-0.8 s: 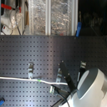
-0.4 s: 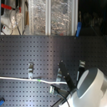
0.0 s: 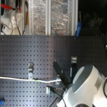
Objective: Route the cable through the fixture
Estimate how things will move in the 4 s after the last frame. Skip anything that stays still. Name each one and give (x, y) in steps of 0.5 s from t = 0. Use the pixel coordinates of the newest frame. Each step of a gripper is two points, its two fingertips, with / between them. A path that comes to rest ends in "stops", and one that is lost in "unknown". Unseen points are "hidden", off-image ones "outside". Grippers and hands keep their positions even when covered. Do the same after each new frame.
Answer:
white cable with green tape: (52, 81) (52, 81) (51, 76) (50, 73) (50, 74) (50, 75) (50, 75) (50, 75) (50, 74)
robot's right gripper: (68, 84)/(68, 83) (67, 82)/(67, 81) (62, 76)/(62, 75) (59, 73)/(59, 72) (57, 72)/(57, 71) (55, 73)/(55, 72) (53, 73)/(53, 72) (53, 74)/(53, 73) (52, 72)/(53, 72)

